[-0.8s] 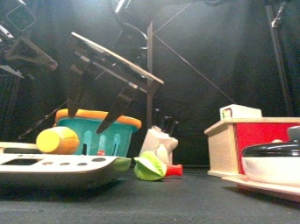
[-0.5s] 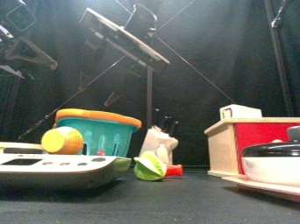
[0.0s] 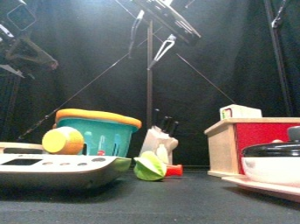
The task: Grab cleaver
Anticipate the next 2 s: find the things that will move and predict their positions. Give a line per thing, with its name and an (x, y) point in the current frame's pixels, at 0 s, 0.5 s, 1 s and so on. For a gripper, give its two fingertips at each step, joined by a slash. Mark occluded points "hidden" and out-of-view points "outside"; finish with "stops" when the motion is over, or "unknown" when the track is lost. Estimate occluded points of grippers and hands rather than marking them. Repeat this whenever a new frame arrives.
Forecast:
left gripper: (57, 66)/(35, 78) (67, 59)/(40, 74) (74, 53)/(44, 71) stops
right gripper: (129, 58)/(149, 69) (143, 82)/(158, 89) (154, 102)/(165, 107) (152, 112)/(161, 115) (151, 121)/(158, 123)

